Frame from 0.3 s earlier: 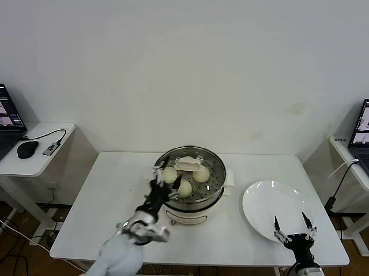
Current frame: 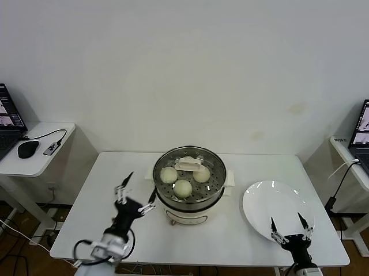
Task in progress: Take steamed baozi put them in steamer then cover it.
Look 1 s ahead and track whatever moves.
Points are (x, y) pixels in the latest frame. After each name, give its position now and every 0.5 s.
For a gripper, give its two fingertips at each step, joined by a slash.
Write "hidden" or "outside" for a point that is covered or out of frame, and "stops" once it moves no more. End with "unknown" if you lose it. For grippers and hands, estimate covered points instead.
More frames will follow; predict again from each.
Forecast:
robot's left gripper: (138, 169)/(161, 183) (108, 202)/(135, 206) (108, 223)/(134, 224)
robot's right gripper: (298, 213)/(273, 216) (292, 215)/(267, 220) (282, 217)/(258, 223)

